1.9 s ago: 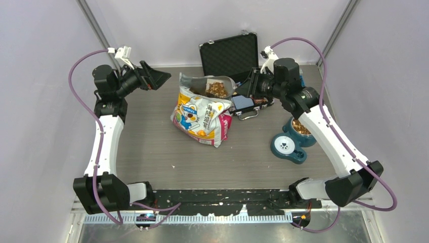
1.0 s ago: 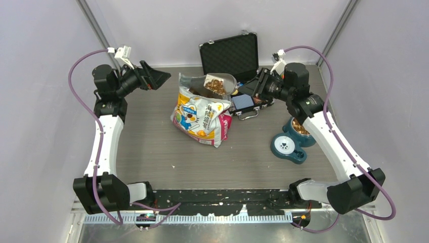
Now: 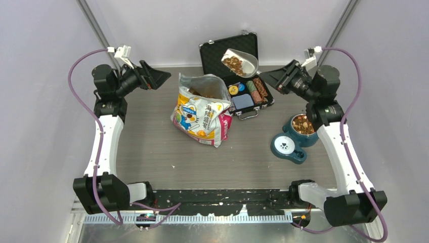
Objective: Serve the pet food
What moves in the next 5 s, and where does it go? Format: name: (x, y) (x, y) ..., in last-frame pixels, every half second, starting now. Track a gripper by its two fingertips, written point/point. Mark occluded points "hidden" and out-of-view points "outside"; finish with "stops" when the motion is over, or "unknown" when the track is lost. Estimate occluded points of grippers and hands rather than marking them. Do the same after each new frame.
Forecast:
metal scoop: (241, 64) (284, 65) (297, 84) (309, 104) (319, 122) (314, 131) (315, 133) (315, 130) stops
robot's right gripper: (261, 75)/(262, 76) (297, 81)/(298, 83) (312, 103)/(314, 107) (319, 120)/(321, 124) (321, 130)/(323, 134) (318, 136)/(320, 141) (318, 136)/(321, 141) (320, 133)/(323, 137) (322, 132)/(326, 136) (323, 130)/(327, 134) (323, 128)/(326, 132)

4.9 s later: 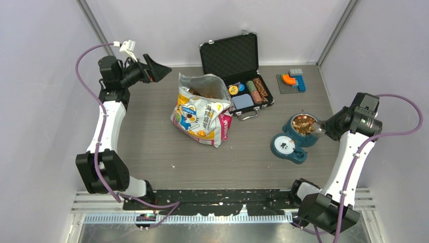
metal scoop: (318, 129) (319, 131) (321, 133) (324, 132) (321, 133) (310, 139) (312, 132) (316, 127) (319, 124) (319, 121) (316, 121)
robot's right gripper: (323, 128)/(326, 132) (325, 128)/(328, 132) (327, 131)/(330, 135) (328, 130)/(332, 134) (326, 131)/(330, 135) (315, 139)/(319, 143) (317, 131)/(321, 135) (321, 126)/(324, 130) (323, 127)/(327, 130) (324, 120)/(329, 124) (324, 123)/(328, 126)

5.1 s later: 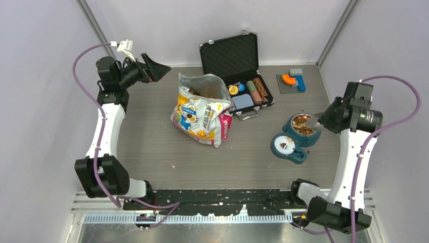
metal scoop: (315, 121) (281, 102) (260, 124) (256, 136) (259, 138) stops
colorful pet food bag: (202, 111) (202, 111) (202, 111) (202, 111) (202, 111) (202, 111) (202, 111) (202, 111) (202, 112) (199, 115) (202, 132)
robot's left gripper: (158, 67)/(170, 67) (157, 68)/(168, 66) (160, 71)/(171, 68) (163, 72)/(174, 70) (163, 74)/(175, 71) (169, 73)/(181, 71) (171, 80)/(187, 84) (172, 77)/(188, 81) (180, 77)/(187, 78) (178, 80)/(178, 80) (170, 109)/(170, 109)
robot's right gripper: (320, 121)/(325, 125) (294, 108)/(297, 110) (267, 126)/(269, 128) (266, 141)/(268, 143) (268, 148)/(276, 155) (275, 140)/(289, 147) (249, 121)/(263, 116) (219, 111)/(231, 99) (219, 100)/(221, 98) (222, 104)/(222, 104) (228, 119)/(228, 119)

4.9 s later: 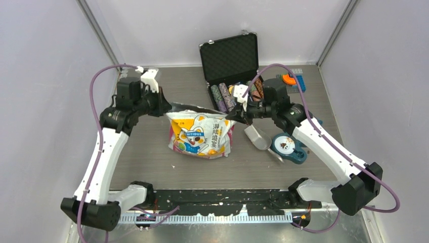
colorful pet food bag: (200, 132) (209, 134) (209, 134) (209, 134) (209, 133) (210, 135) (206, 138) stops
robot's left gripper: (169, 105)/(169, 105) (153, 96)/(172, 102) (194, 90)/(202, 111) (212, 98)/(214, 117) (227, 105)/(226, 124) (222, 118)/(222, 121) (217, 120)/(217, 120) (213, 122)/(213, 122) (214, 119)/(214, 120) (213, 116)/(214, 119) (216, 105)/(222, 117)
robot's right gripper: (227, 116)/(227, 116) (237, 118)/(237, 118) (236, 118)/(236, 118) (236, 117)/(236, 116) (238, 113)/(238, 113) (240, 115)/(240, 115) (241, 128)/(243, 113) (231, 126)/(233, 107) (226, 121)/(224, 103) (222, 112)/(222, 112) (223, 115)/(223, 114)

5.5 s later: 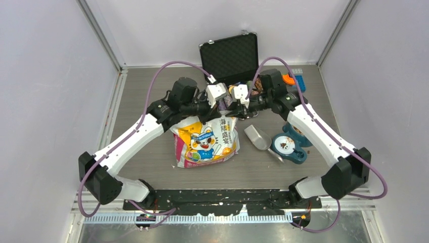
colorful pet food bag: (206, 140) (206, 140) (206, 140) (206, 140) (206, 140) (208, 140) (216, 138) (220, 132) (227, 129) stops
robot's left gripper: (221, 114)/(221, 114) (218, 115)/(218, 115) (217, 116)/(217, 117) (217, 117)/(217, 117) (218, 118)/(218, 118) (218, 116)/(218, 116) (222, 114)/(223, 114) (202, 106)/(202, 107) (171, 103)/(172, 104) (181, 102)/(195, 117) (202, 93)/(209, 111)
robot's right gripper: (226, 115)/(225, 111) (229, 120)/(228, 109) (228, 113)/(228, 113) (228, 121)/(227, 109) (218, 118)/(218, 117) (223, 115)/(223, 115) (241, 115)/(241, 114) (249, 112)/(249, 111) (260, 113)/(260, 113) (251, 122)/(253, 106) (239, 115)/(240, 102)

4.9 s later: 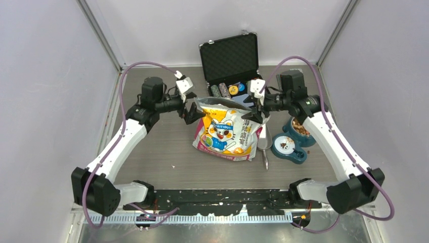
colorful pet food bag: (228, 129) (229, 131) (230, 133) (228, 137) (225, 141) stops
robot's left gripper: (197, 97)/(206, 114) (207, 94)/(211, 109) (209, 104)/(210, 111) (204, 121)/(204, 121) (202, 126)/(202, 126) (202, 128)/(202, 128) (202, 128)/(202, 128) (201, 123)/(203, 131) (200, 125)/(200, 125) (200, 124)/(200, 124) (198, 122)/(198, 122)
robot's right gripper: (242, 117)/(243, 102) (236, 110)/(236, 108) (238, 113)/(238, 113) (237, 116)/(237, 116) (225, 131)/(221, 116) (206, 129)/(202, 115) (202, 125)/(202, 124) (203, 125)/(202, 125) (203, 127)/(202, 123) (199, 125)/(199, 124) (202, 121)/(202, 121)

